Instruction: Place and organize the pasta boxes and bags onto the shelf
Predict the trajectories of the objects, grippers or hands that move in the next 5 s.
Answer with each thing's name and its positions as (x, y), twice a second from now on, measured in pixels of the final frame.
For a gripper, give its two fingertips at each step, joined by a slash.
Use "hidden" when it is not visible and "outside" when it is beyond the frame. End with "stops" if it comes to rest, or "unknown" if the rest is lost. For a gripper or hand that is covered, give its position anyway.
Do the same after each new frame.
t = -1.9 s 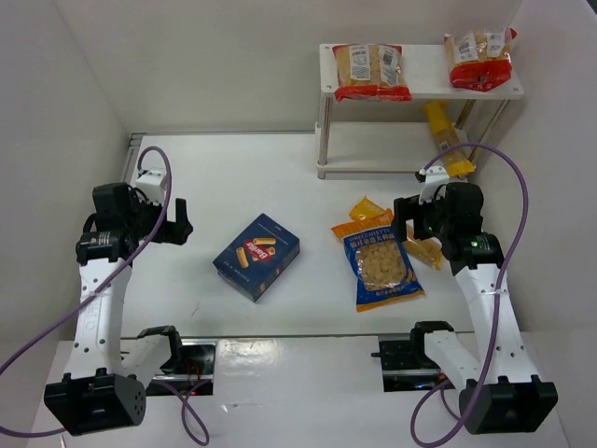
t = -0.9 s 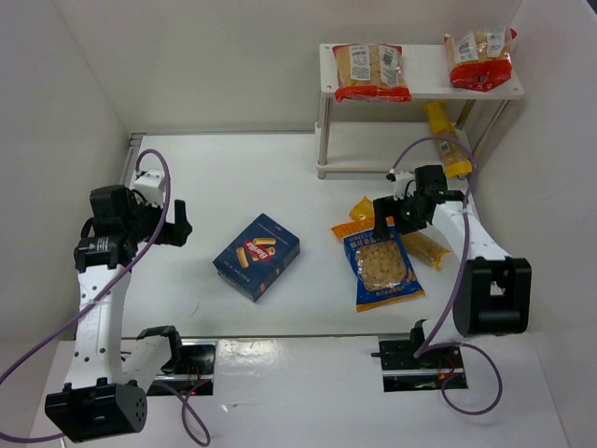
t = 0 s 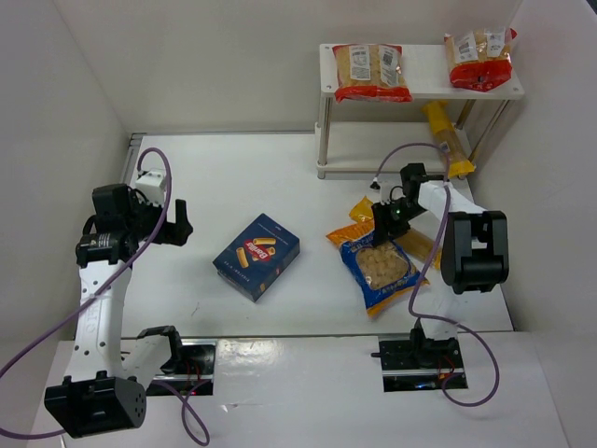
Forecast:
blue and orange pasta bag: (378, 264) (375, 237) (359, 233) (346, 234) (334, 230) (331, 229) (330, 229) (326, 228) (320, 227) (317, 223) (318, 218)
robot's right gripper: (374, 244)/(379, 243) (372, 215)/(374, 214) (351, 218)/(353, 216) (330, 218)/(331, 216) (300, 236)/(313, 215) (334, 229)/(353, 204) (358, 242)/(373, 217) (353, 251)/(364, 228) (339, 258)/(347, 234) (322, 255)/(334, 229) (325, 245)/(336, 224)

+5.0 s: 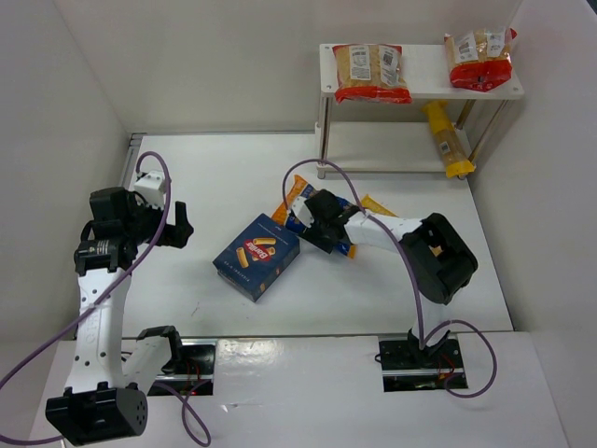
blue and orange pasta bag: (318, 217) (318, 215) (330, 225) (344, 224) (367, 204) (378, 186) (381, 179) (384, 173) (388, 169) (390, 168) (385, 161)
robot's right gripper: (326, 243)/(336, 226) (327, 237)/(331, 229) (339, 227)/(344, 221) (355, 220)/(361, 216) (370, 197)/(378, 195) (379, 173)/(387, 171) (378, 164)/(386, 162) (382, 157)/(389, 156) (388, 152)/(396, 151) (389, 152)/(396, 151) (383, 147)/(390, 146)

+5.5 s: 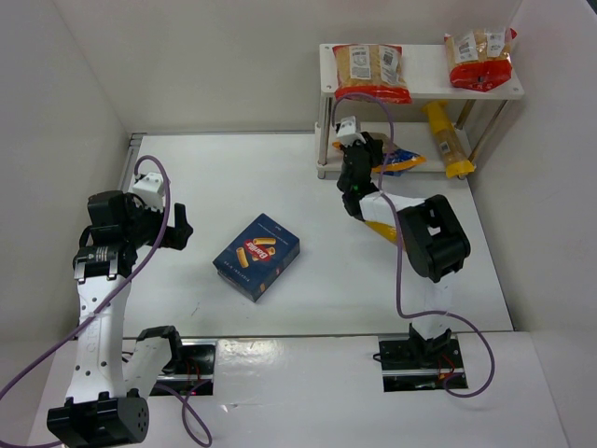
blue and orange pasta bag: (380, 154) (374, 155) (368, 157) (366, 153) stops
robot's right gripper: (375, 142)/(381, 140) (361, 160)/(367, 158) (355, 168)/(361, 165) (352, 162)/(358, 160) (354, 157)/(361, 153) (342, 157)/(367, 146) (353, 198)/(376, 183) (365, 189)/(384, 171) (368, 194)/(381, 176) (375, 186)/(375, 186) (376, 176)/(376, 176)

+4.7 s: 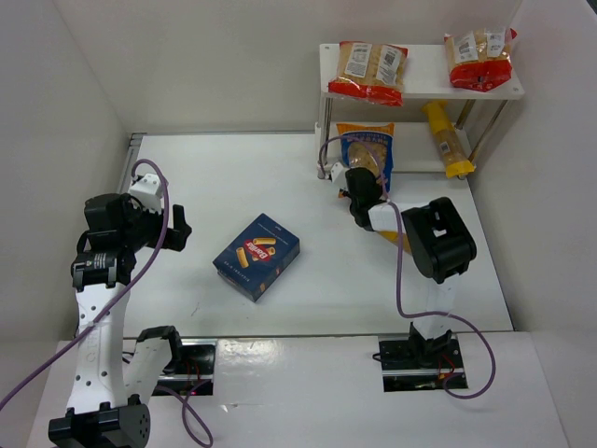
blue and orange pasta bag: (366, 159) (361, 152) (358, 148) (357, 145) stops
robot's right gripper: (376, 184)/(376, 184) (375, 165)/(375, 165) (373, 159)/(373, 159) (370, 155)/(370, 155) (369, 153)/(369, 153) (367, 151)/(367, 151) (363, 154)/(374, 145) (352, 159)/(375, 144) (362, 212)/(391, 199) (393, 216)/(426, 210) (386, 222)/(417, 213)

